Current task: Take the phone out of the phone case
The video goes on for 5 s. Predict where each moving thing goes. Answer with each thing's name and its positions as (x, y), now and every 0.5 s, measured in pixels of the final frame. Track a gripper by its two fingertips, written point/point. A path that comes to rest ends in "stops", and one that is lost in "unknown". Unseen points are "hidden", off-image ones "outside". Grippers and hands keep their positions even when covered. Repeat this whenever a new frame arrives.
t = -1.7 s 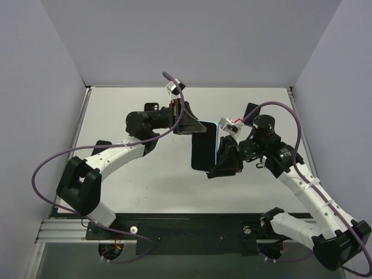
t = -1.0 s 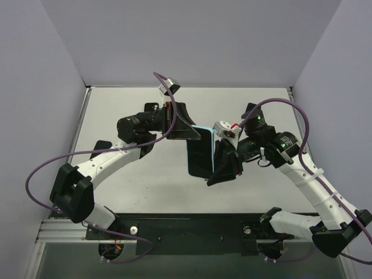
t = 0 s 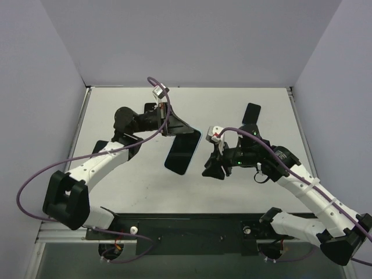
black smartphone: (183, 151) (180, 142) (175, 131) (173, 123) (173, 118) (172, 118) (172, 118) (175, 120) (179, 122) (181, 119) (179, 119)
light blue phone case: (183, 151) (180, 142) (175, 132) (173, 124) (173, 119) (172, 119) (172, 119) (176, 120) (179, 122) (181, 119) (179, 119)
robot's left gripper: (194, 130)/(194, 130) (187, 120)/(187, 119) (175, 111)/(175, 110) (169, 105)/(169, 103) (171, 100)/(170, 99) (171, 98)/(169, 97) (171, 99)/(170, 97) (175, 100)/(174, 98) (180, 102)/(179, 101) (181, 97)/(180, 95) (182, 100)/(181, 98)
robot's right gripper: (202, 174)/(204, 166) (188, 149)/(196, 146) (196, 144)/(200, 144) (188, 139)/(190, 141) (183, 129)/(183, 130) (184, 131)/(183, 132) (181, 138)/(180, 138) (186, 140)/(186, 140) (189, 143)/(189, 142) (188, 136)/(189, 137) (190, 137)/(195, 138)

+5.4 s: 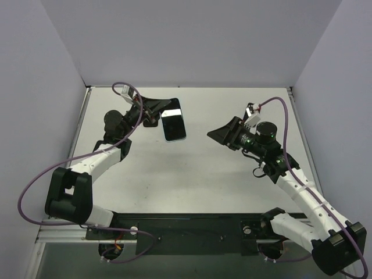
black smartphone: (173, 120) (175, 123) (174, 122) (173, 120) (171, 119) (176, 127) (172, 122) stops
light blue phone case: (173, 120) (175, 123) (174, 122) (173, 120) (171, 119) (176, 127) (172, 122) stops
robot's left gripper: (171, 102)/(170, 100) (173, 106)/(173, 104) (172, 105)/(172, 103) (172, 104)/(172, 102) (171, 102)/(171, 100) (183, 108)/(183, 107) (172, 102)/(172, 101) (172, 100)/(172, 99) (173, 100)/(172, 98) stops
robot's right gripper: (208, 134)/(215, 137) (186, 129)/(187, 131) (186, 129)/(187, 132) (186, 132)/(188, 135) (183, 131)/(185, 135) (175, 133)/(177, 136) (182, 139)/(186, 143) (174, 141)/(176, 145) (176, 138)/(178, 141) (177, 136)/(179, 140) (179, 136)/(181, 139)

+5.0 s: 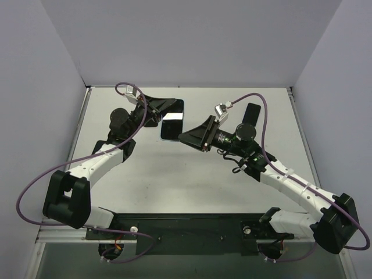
black smartphone: (172, 120) (173, 119) (173, 119) (173, 119) (173, 119) (173, 119) (173, 119) (174, 118) (173, 116) (178, 109) (190, 105)
light blue phone case: (172, 120) (173, 119) (173, 119) (173, 119) (173, 119) (173, 119) (173, 119) (174, 118) (173, 116) (178, 110) (190, 106)
robot's left gripper: (176, 100)/(175, 99) (176, 100)/(176, 98) (176, 99)/(176, 98) (176, 99)/(176, 98) (176, 99)/(176, 98) (177, 100)/(176, 98) (177, 99)/(176, 97) (176, 97)/(176, 96) (176, 97)/(176, 95) (178, 110)/(179, 104) (179, 122)/(181, 121)
robot's right gripper: (179, 135)/(181, 139) (179, 134)/(181, 137) (180, 136)/(181, 139) (179, 136)/(181, 139) (180, 137)/(182, 140) (180, 137)/(181, 139) (179, 136)/(181, 138) (180, 134)/(182, 137) (172, 125)/(174, 128) (174, 118)/(175, 119) (187, 113)/(187, 114)

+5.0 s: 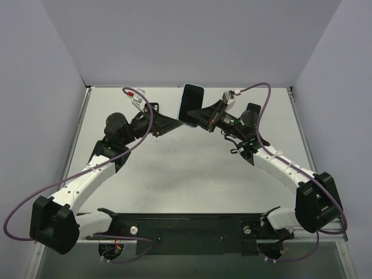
black smartphone: (191, 105) (191, 107) (194, 105) (194, 105) (190, 111) (195, 113) (226, 125) (245, 137) stops
light blue phone case: (191, 106) (191, 108) (190, 107) (190, 108) (188, 110) (186, 130) (198, 124) (199, 124) (199, 125) (197, 128) (195, 131)
robot's left gripper: (180, 122)/(182, 121) (181, 122)/(182, 123) (175, 123)/(176, 124) (168, 124)/(173, 123) (170, 120)/(179, 119) (176, 115)/(176, 115) (167, 140)/(177, 130) (188, 130)/(192, 118) (193, 131)/(195, 121) (187, 131)/(195, 120) (186, 132)/(191, 126)
robot's right gripper: (188, 113)/(187, 114) (190, 114)/(189, 116) (193, 108)/(192, 110) (193, 111)/(192, 113) (188, 118)/(187, 120) (189, 120)/(189, 121) (226, 136)/(228, 137) (242, 145)/(244, 146) stops

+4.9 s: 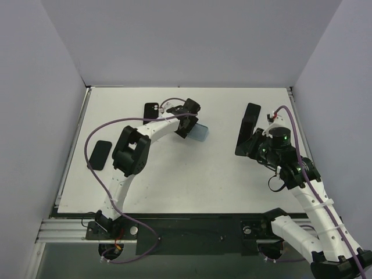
black smartphone: (245, 137) (244, 137) (243, 137) (244, 137) (250, 134) (258, 130) (268, 126) (277, 122) (276, 120) (273, 119) (272, 120)
light blue phone case: (195, 131) (195, 130) (194, 130) (191, 128) (174, 120) (167, 118) (168, 116) stops
robot's left gripper: (185, 134)/(192, 124) (180, 135)/(188, 130) (182, 137)/(187, 129) (186, 132)/(186, 132) (164, 121)/(164, 121) (159, 117)/(159, 117) (161, 113)/(161, 113) (158, 112)/(166, 111) (160, 100)/(174, 96) (111, 126)/(121, 116) (96, 139)/(107, 126)
robot's right gripper: (241, 146)/(243, 146) (241, 146)/(243, 147) (239, 146)/(242, 147) (239, 147)/(242, 147) (242, 146)/(244, 146) (253, 135)/(255, 137) (264, 133)/(265, 135) (271, 127)/(272, 128) (270, 119)/(272, 121) (268, 122)/(270, 125) (273, 124)/(282, 133)

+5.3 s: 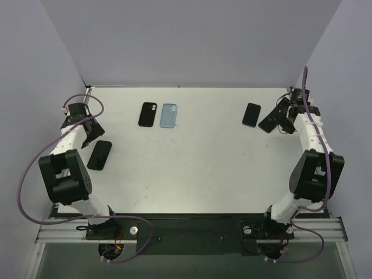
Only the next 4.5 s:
black smartphone in dark case: (100, 155) (100, 155) (100, 155) (100, 155) (100, 155) (109, 155) (129, 153) (145, 151) (161, 148) (177, 144)
robot's left gripper: (87, 145)/(100, 136) (89, 155)/(106, 149) (93, 151)/(112, 149) (93, 152)/(110, 153) (94, 152)/(109, 153) (102, 152)/(117, 150) (120, 152)/(134, 144) (136, 151)/(147, 141) (151, 156)/(161, 146) (161, 139)/(171, 131)
robot's right gripper: (270, 120)/(282, 129) (224, 135)/(237, 138) (214, 147)/(225, 148) (214, 153)/(225, 152) (214, 154)/(224, 153) (214, 153)/(225, 153) (194, 164)/(206, 162) (164, 172)/(176, 166) (163, 164)/(166, 163) (180, 153)/(182, 153)

